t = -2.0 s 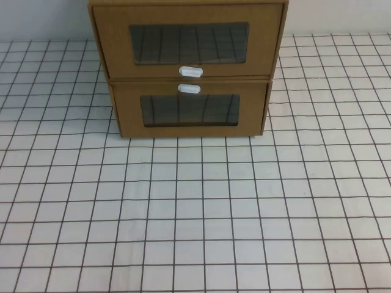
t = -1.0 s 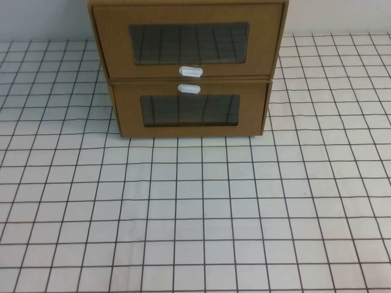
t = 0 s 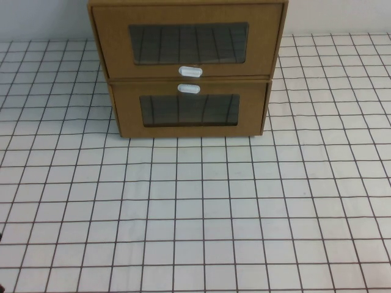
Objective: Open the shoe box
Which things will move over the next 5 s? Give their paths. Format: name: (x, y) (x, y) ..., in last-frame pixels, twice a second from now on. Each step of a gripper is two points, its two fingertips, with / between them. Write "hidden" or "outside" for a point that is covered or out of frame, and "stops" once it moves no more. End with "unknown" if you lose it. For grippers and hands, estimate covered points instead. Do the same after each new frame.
left gripper: (1, 286)/(4, 289) (62, 40)/(62, 55) outside outside outside outside outside outside outside outside outside
right gripper: outside outside outside outside outside outside outside (313, 161)/(319, 188) (260, 121)/(258, 152) (206, 80)/(198, 116) (191, 78)/(183, 110)

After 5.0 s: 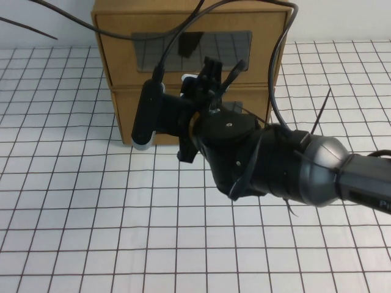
brown cardboard shoe box: (191, 43) (191, 43) (191, 43) (193, 43) (195, 43) (197, 43) (199, 47) (201, 49) (203, 50) (205, 54) (208, 69)
brown cardboard shoe box: (192, 115) (192, 115) (192, 115) (194, 116) (195, 116) (197, 117) (199, 125) (200, 129) stops
left gripper: outside outside outside outside outside (173, 0)/(169, 1) outside outside (185, 0)/(181, 1) (189, 0)/(184, 1) (190, 0)/(186, 2)
right gripper: (191, 78)/(183, 110) (192, 70)/(186, 95) (194, 72)/(190, 90) (194, 73)/(191, 88) (194, 73)/(191, 86) (194, 74)/(192, 85) (196, 80)/(193, 90) (198, 85)/(195, 95) (200, 85)/(198, 95) (203, 94)/(201, 104) (207, 125)/(205, 135)

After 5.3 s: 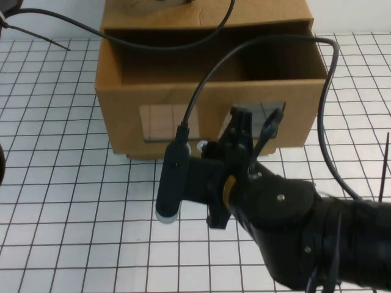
brown cardboard shoe box: (210, 78) (214, 104) (212, 112) (210, 113) stops
left gripper: (191, 0)/(187, 2) (191, 0)/(187, 2) (191, 0)/(187, 1) outside outside outside outside (17, 252)/(27, 256) stops
right gripper: (210, 143)/(207, 153) (212, 193)/(209, 203) (219, 213)/(214, 224) (286, 158)/(222, 256) (354, 104)/(321, 172) outside outside outside outside outside outside

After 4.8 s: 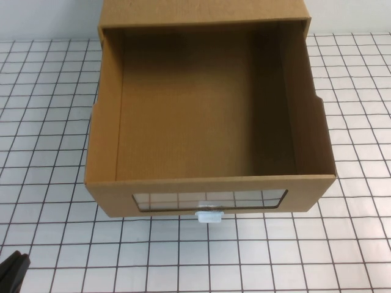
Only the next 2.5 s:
left gripper: (17, 252)/(27, 256) (17, 252)/(27, 256) (17, 252)/(27, 256) (17, 252)/(27, 256) (17, 252)/(27, 256) (1, 247)/(10, 251)

